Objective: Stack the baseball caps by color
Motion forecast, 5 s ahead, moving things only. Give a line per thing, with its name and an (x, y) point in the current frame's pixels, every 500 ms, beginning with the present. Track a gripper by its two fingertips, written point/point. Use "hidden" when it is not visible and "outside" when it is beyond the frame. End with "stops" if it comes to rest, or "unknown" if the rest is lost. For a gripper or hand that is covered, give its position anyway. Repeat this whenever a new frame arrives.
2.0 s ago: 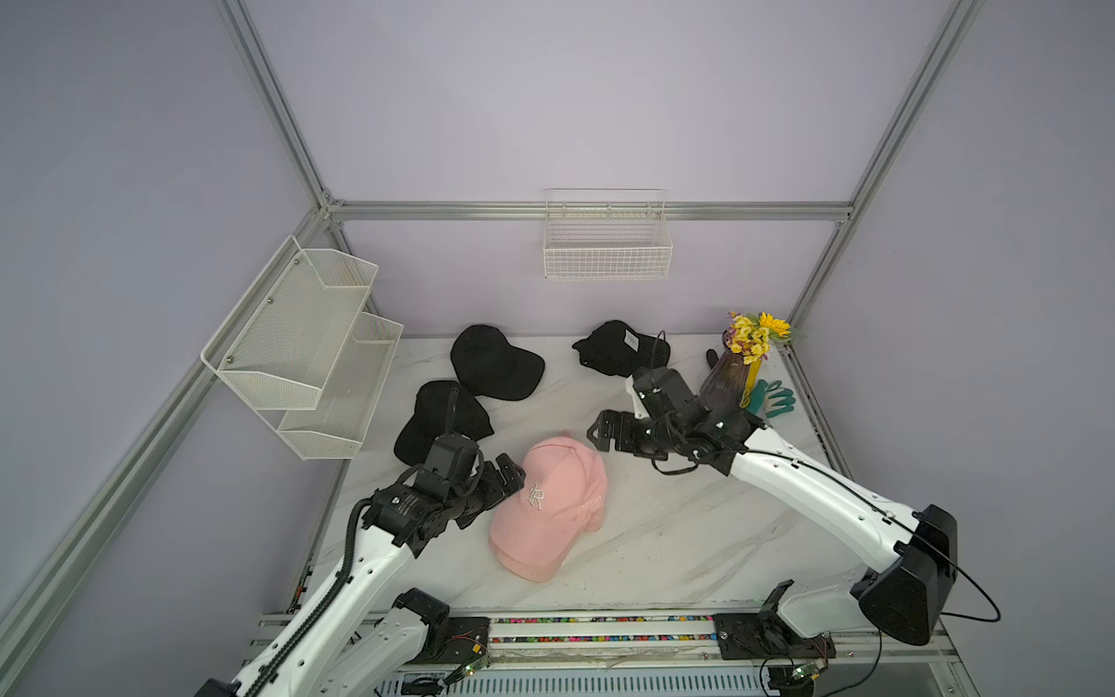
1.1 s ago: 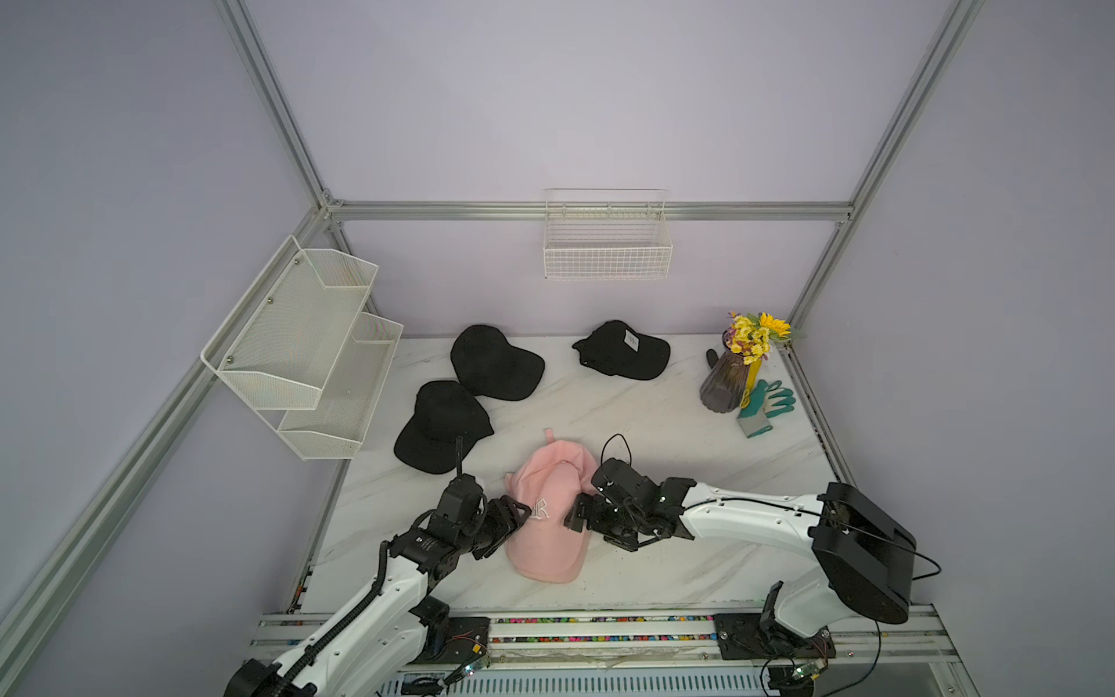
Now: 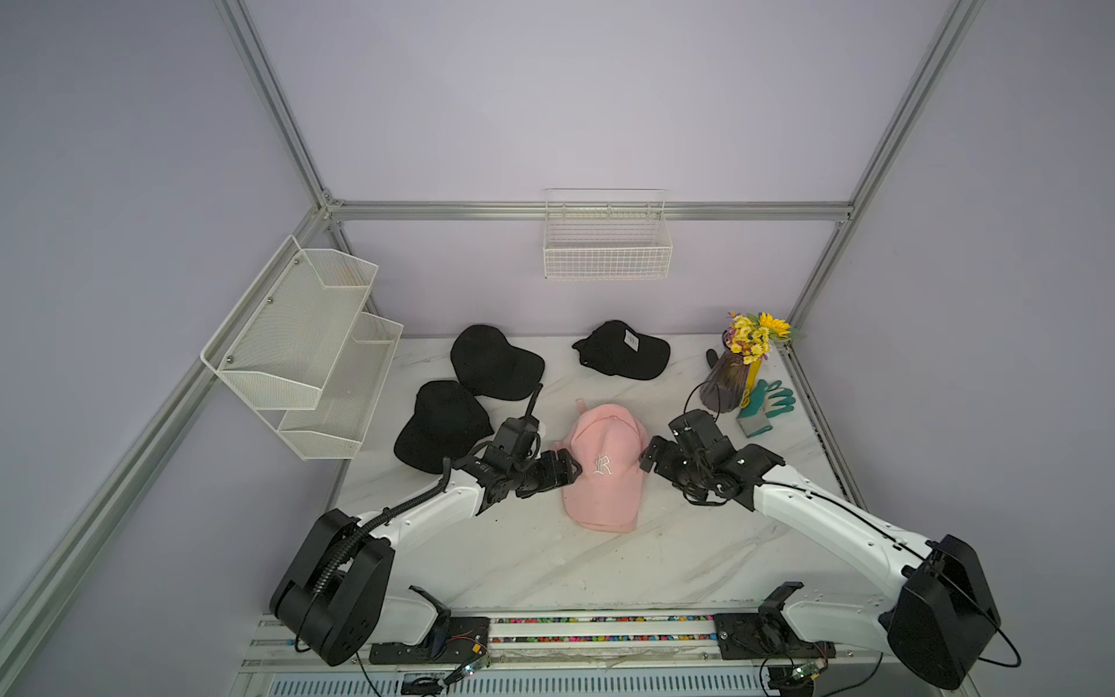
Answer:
stack of pink baseball caps: (605, 467) (605, 467) (632, 474) (641, 474) stops
black cap with white patch: (622, 350) (622, 350) (622, 350) (622, 350) (623, 350) (625, 349) (621, 357) (582, 358) (557, 367) (564, 454) (564, 505)
robot's left gripper: (550, 480)/(581, 470) (568, 465)/(592, 451) (605, 478)/(625, 462) (552, 421)/(582, 402) (572, 368)/(595, 347) (587, 357)/(598, 340) (590, 361)/(590, 360) (562, 332)/(563, 331) (558, 335)/(559, 335) (564, 413)/(565, 413) (529, 472)/(535, 471)
robot's right gripper: (641, 457)/(678, 478) (644, 453)/(682, 474) (653, 448)/(689, 472) (666, 427)/(702, 452) (658, 401)/(694, 424) (638, 389)/(668, 405) (641, 390)/(669, 407) (646, 384)/(674, 403) stops

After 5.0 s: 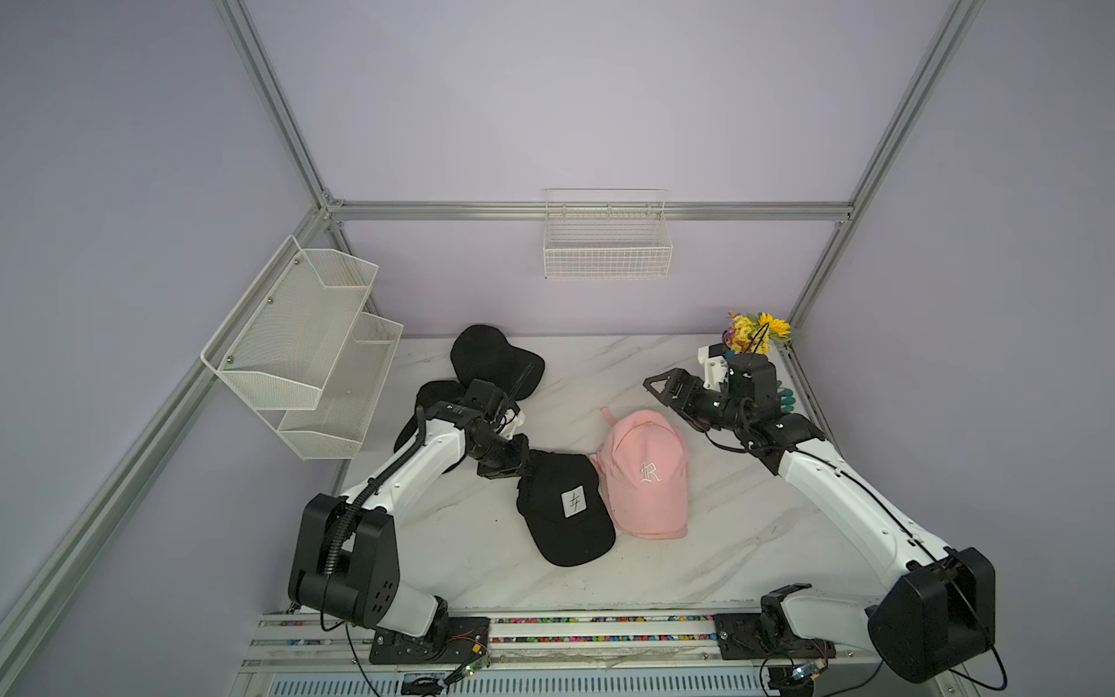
black cap with white patch: (564, 505) (561, 509) (561, 509) (559, 509) (543, 511) (540, 505) stops
robot's left gripper: (529, 472)/(535, 471) (490, 456)/(528, 448) (489, 537)/(516, 506) (493, 536)/(521, 506) (488, 548)/(519, 518) (500, 526)/(534, 502) (484, 492)/(520, 471) (450, 396)/(480, 379) (453, 389)/(473, 383) (449, 392)/(469, 389) (471, 387)/(474, 386)
robot's right gripper: (646, 382)/(670, 402) (628, 398)/(656, 413) (574, 517)/(611, 510) (567, 536)/(605, 529) (549, 553)/(587, 550) (542, 549)/(579, 550) (554, 504)/(593, 504) (596, 416)/(635, 420) (598, 421)/(636, 425) (597, 423)/(635, 426) (570, 414)/(603, 404)

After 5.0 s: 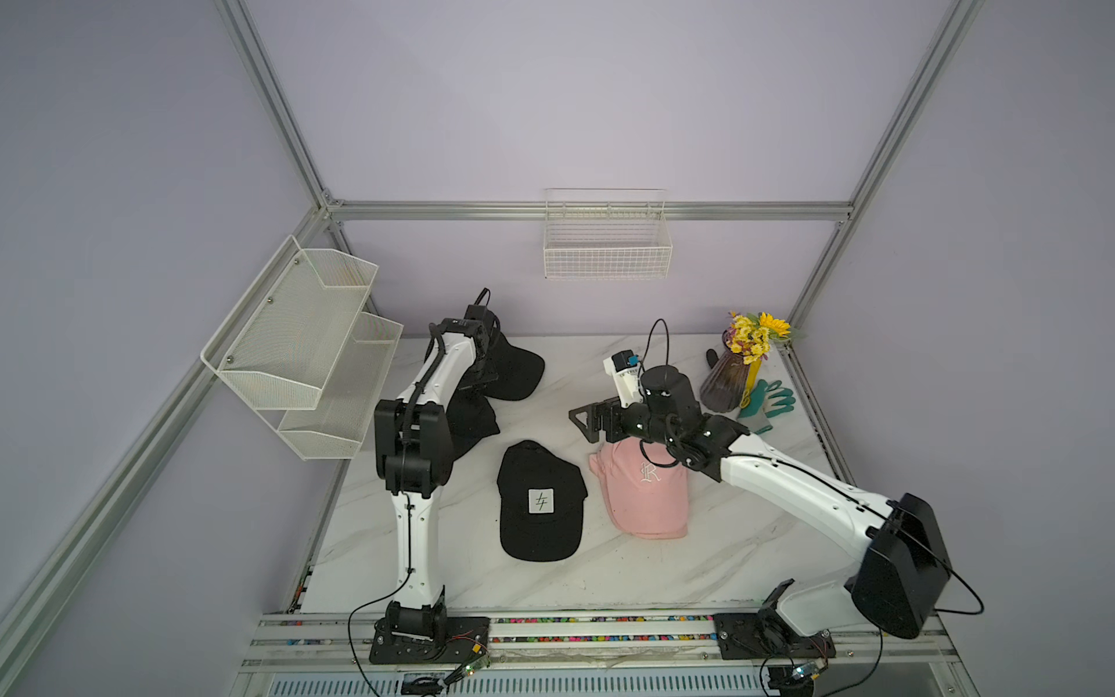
plain black baseball cap: (453, 422) (488, 408) (488, 408) (491, 404) (495, 415) (497, 434) (505, 498) (521, 504) (523, 504) (519, 513) (519, 514)
plain black baseball cap: (497, 362) (514, 361) (517, 361) (523, 359) stops
robot's left gripper: (471, 387)/(474, 386) (483, 371)/(485, 370) (486, 372)/(489, 370) (486, 365)/(493, 362) (453, 323)/(484, 309) (438, 336)/(483, 320) (433, 334)/(481, 327) (435, 338)/(482, 333) (440, 339)/(486, 334) (438, 354)/(484, 346) (422, 484)/(464, 454)
robot's right gripper: (570, 414)/(603, 404) (521, 413)/(546, 401) (484, 405)/(506, 393) (490, 394)/(491, 393) (484, 394)/(485, 393) (502, 407)/(502, 406) (507, 468)/(507, 467) (523, 481)/(523, 480) (538, 477)/(539, 474) (552, 469)/(559, 460) (544, 479)/(567, 461)

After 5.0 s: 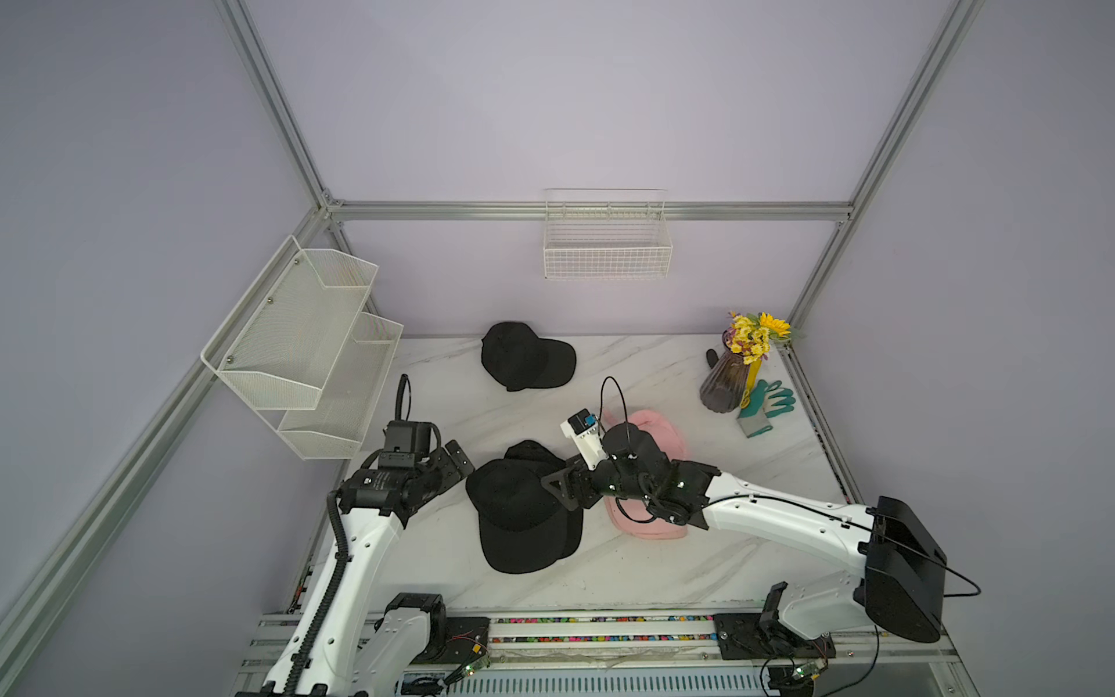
plain black baseball cap: (519, 514) (523, 513) (526, 503) (530, 493) (529, 493) (529, 494) (530, 492) (536, 488) stops
robot's left gripper: (424, 490)/(465, 460) (476, 509)/(498, 473) (503, 491)/(510, 457) (494, 485)/(511, 454) (476, 484)/(503, 455) (500, 486)/(512, 470) (507, 470)/(509, 468) (510, 469)/(511, 468) (527, 467)/(532, 462) (519, 476)/(538, 462) (482, 411)/(520, 393)
robot's right gripper: (543, 481)/(567, 463) (539, 497)/(573, 482) (538, 485)/(568, 477) (550, 474)/(588, 468) (563, 471)/(594, 468) (566, 475)/(572, 474) (569, 473)/(570, 473) (572, 474)/(573, 474) (586, 467)/(588, 467) (582, 470)/(597, 472) (582, 433)/(617, 434)

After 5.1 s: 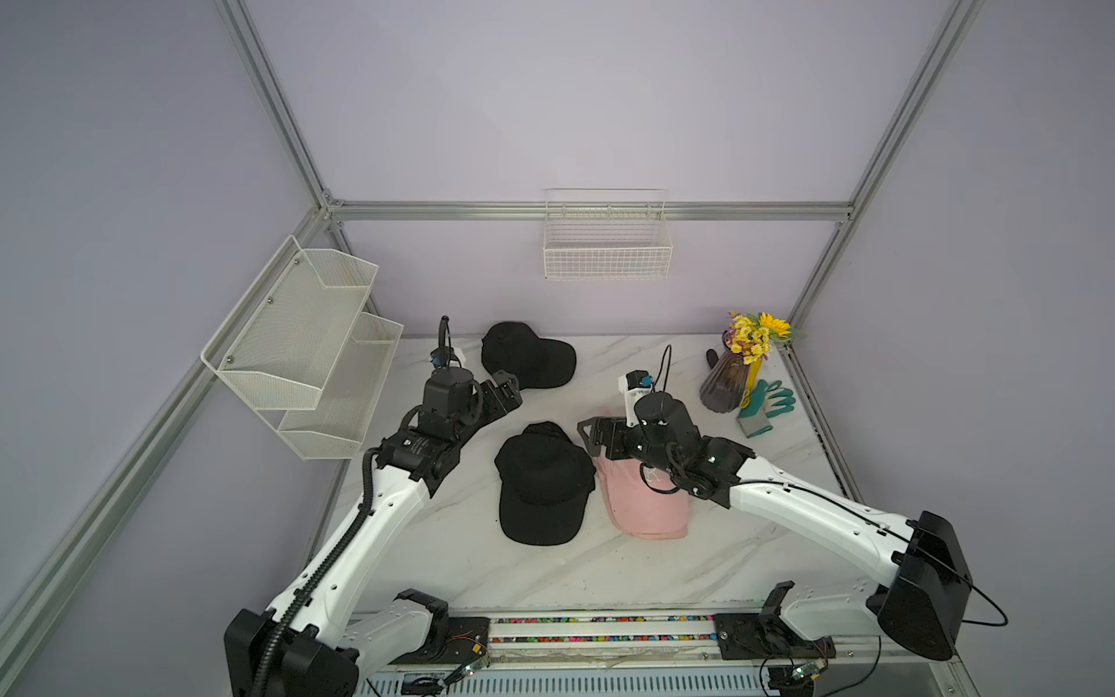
plain black baseball cap: (526, 357) (527, 357) (529, 357) (522, 351) (522, 347) (565, 389) (575, 401) (575, 408) (580, 427) (561, 451) (545, 475)
robot's left gripper: (478, 399)/(516, 380) (481, 368)/(502, 341) (497, 352)/(501, 344) (502, 330)/(503, 330) (533, 321)/(534, 320) (588, 361)/(589, 361) (594, 363)/(594, 363) (582, 365)/(583, 365) (565, 403)/(566, 402) (558, 405)/(559, 404) (539, 441)/(539, 440)
robot's right gripper: (580, 425)/(617, 424) (587, 398)/(624, 399) (589, 397)/(626, 398) (592, 392)/(628, 394) (598, 375)/(626, 377) (602, 368)/(614, 363) (611, 379)/(613, 378) (615, 385)/(616, 385) (588, 430)/(590, 431) (586, 440)/(587, 441) (571, 471)/(572, 472)

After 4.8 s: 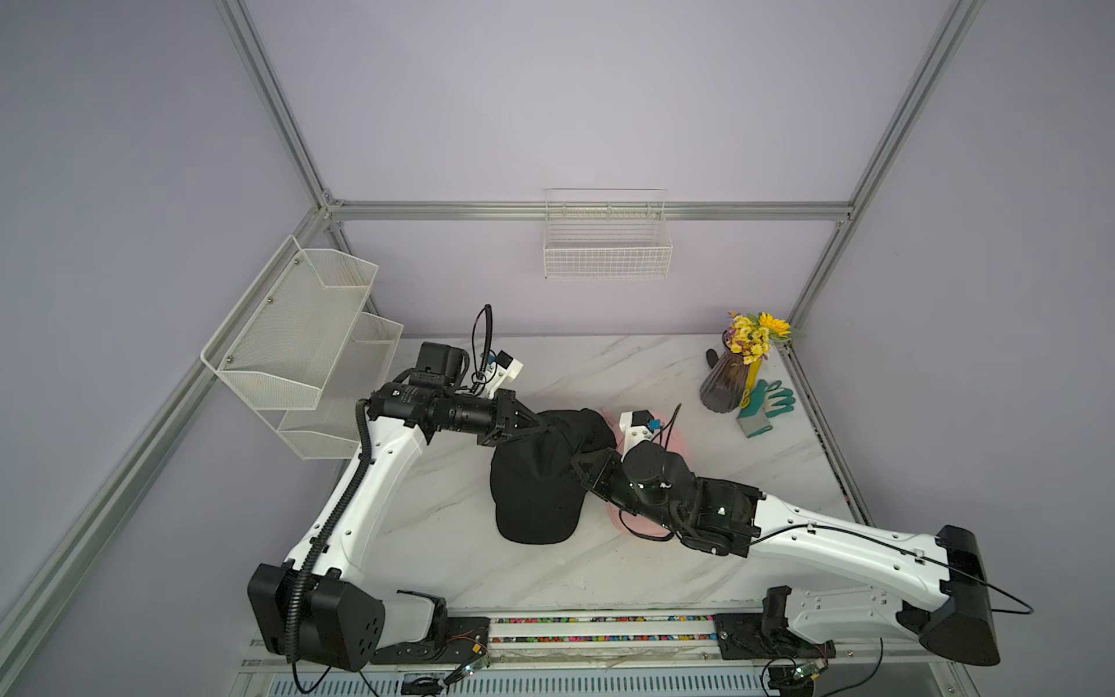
plain black baseball cap: (549, 465) (538, 490) (538, 484) (538, 492) (540, 495) (541, 493) (541, 482) (541, 473) (540, 483) stops
robot's left gripper: (546, 425)/(547, 425) (529, 452)/(530, 451) (524, 448)/(528, 444) (498, 448)/(524, 432) (465, 473)/(501, 461) (502, 467)/(512, 462) (508, 456)/(509, 455) (504, 434)/(505, 434) (494, 457)/(497, 455) (479, 454)/(496, 440) (458, 433)/(495, 417)
robot's right gripper: (571, 461)/(573, 462) (565, 475)/(567, 476) (563, 467)/(566, 468) (568, 453)/(592, 464) (548, 462)/(586, 456) (547, 447)/(575, 443) (558, 440)/(561, 439) (557, 416)/(559, 416) (550, 434)/(563, 436) (546, 427)/(579, 431) (576, 402)/(614, 402)

